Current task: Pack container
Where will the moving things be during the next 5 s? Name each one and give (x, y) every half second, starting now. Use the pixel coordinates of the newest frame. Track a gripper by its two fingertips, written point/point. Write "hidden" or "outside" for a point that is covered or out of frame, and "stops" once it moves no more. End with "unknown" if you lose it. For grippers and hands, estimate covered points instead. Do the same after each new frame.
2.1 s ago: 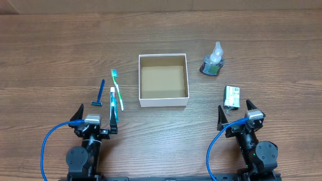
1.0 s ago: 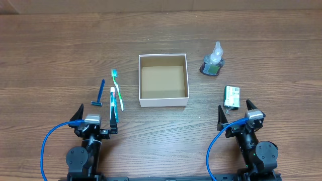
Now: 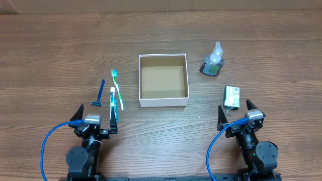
robot's right gripper: (220, 107)/(247, 101) (217, 107)/(243, 98) (233, 90)/(262, 86) (219, 56)/(246, 58) (214, 57)/(239, 58) (208, 58)/(230, 55) (207, 50)/(229, 51) (213, 51)/(232, 54) (212, 54)/(227, 56) (214, 55)/(224, 56) (211, 57)/(227, 59)

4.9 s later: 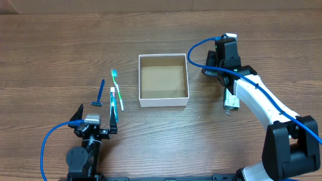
clear soap pump bottle: (213, 63) (213, 63) (214, 64) (203, 62) (187, 62) (174, 63) (171, 65) (176, 62) (177, 66) stops
robot's right gripper: (212, 56)/(227, 58) (214, 57)/(223, 58) (214, 58)/(224, 58) (203, 57)/(214, 56) (186, 57)/(198, 55) (173, 58)/(184, 56) (170, 60)/(180, 59) (176, 55)/(186, 55) (175, 60)/(184, 59) (168, 62)/(191, 58) (209, 53)/(240, 57)

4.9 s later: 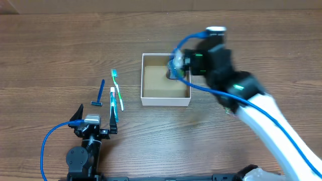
green and white soap packet: (232, 98) (232, 98) (232, 98) (232, 98) (232, 98) (232, 98) (232, 98) (233, 98) (234, 95) (201, 86) (180, 84)
robot's right gripper: (190, 52)/(219, 53) (251, 73)/(277, 85) (233, 87)/(257, 96) (224, 95)/(246, 101) (223, 94)/(245, 98) (223, 98)/(242, 101) (223, 93)/(243, 95) (227, 95)/(239, 96) (229, 94)/(239, 96) (194, 81)/(205, 80) (173, 81)/(185, 79)

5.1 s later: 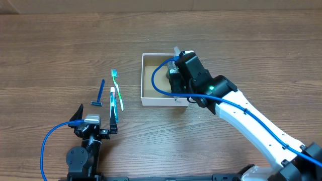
robot's left gripper: (84, 105)/(112, 108) (84, 105)/(112, 108) (84, 105)/(112, 108) (84, 105)/(112, 108) (84, 105)/(112, 108) (84, 105)/(112, 108) (84, 105)/(112, 108) (92, 106)/(117, 108) (115, 109)/(127, 113) (102, 118)/(122, 122) (94, 114)/(118, 108)
robot's right gripper: (172, 81)/(184, 79) (170, 83)/(181, 81) (169, 85)/(181, 83) (167, 83)/(186, 80) (189, 80)/(213, 79) (223, 75)/(250, 81) stops

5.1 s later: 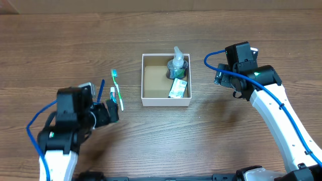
blue razor: (100, 94) (100, 94) (100, 94) (100, 94) (100, 94) (100, 94) (100, 93) (100, 93) (100, 83) (117, 65) (142, 63)
robot's left gripper: (91, 113)/(116, 106) (82, 98)/(108, 93) (86, 90)/(110, 85) (92, 84)/(111, 84) (90, 85)/(108, 84) (97, 85)/(104, 85) (96, 88)/(105, 87) (101, 88)/(101, 88) (99, 82)/(100, 82) (115, 55)/(116, 54) (158, 59)/(159, 59)

